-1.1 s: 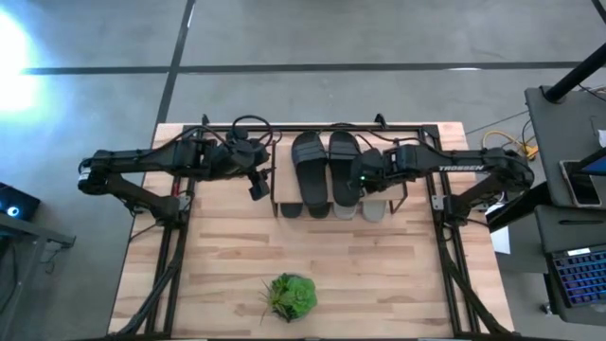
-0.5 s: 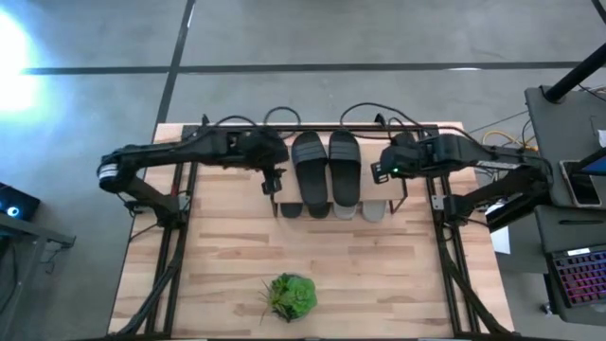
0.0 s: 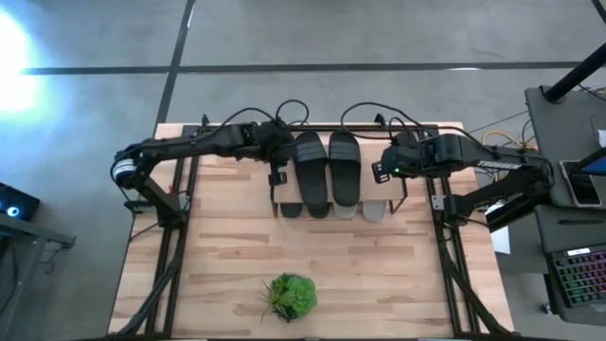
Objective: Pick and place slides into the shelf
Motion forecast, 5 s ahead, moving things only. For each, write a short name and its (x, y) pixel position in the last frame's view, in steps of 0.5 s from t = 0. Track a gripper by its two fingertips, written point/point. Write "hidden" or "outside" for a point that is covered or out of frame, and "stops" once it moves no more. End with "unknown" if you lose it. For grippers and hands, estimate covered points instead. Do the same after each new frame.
robot's left gripper: (291, 155)/(291, 156) (292, 152)/(292, 152) (299, 151)/(299, 152) (290, 143)/(290, 143) (267, 147)/(267, 147) (263, 171)/(263, 171) (254, 179)/(254, 179) (237, 180)/(237, 180) (225, 179)/(225, 179) (227, 179)/(227, 179) (233, 188)/(233, 188)
robot's right gripper: (390, 163)/(390, 163) (390, 162)/(390, 162) (390, 162)/(390, 162) (391, 162)/(391, 162) (385, 157)/(385, 157) (395, 165)/(395, 165) (415, 188)/(415, 188) (432, 187)/(432, 187) (407, 200)/(407, 200) (398, 188)/(398, 188) (395, 196)/(395, 196)

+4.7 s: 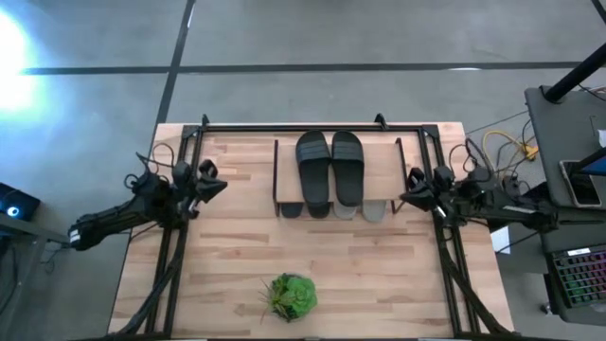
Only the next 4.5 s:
robot's left gripper: (227, 183)/(227, 183) (238, 194)/(238, 194) (243, 198)/(243, 198) stops

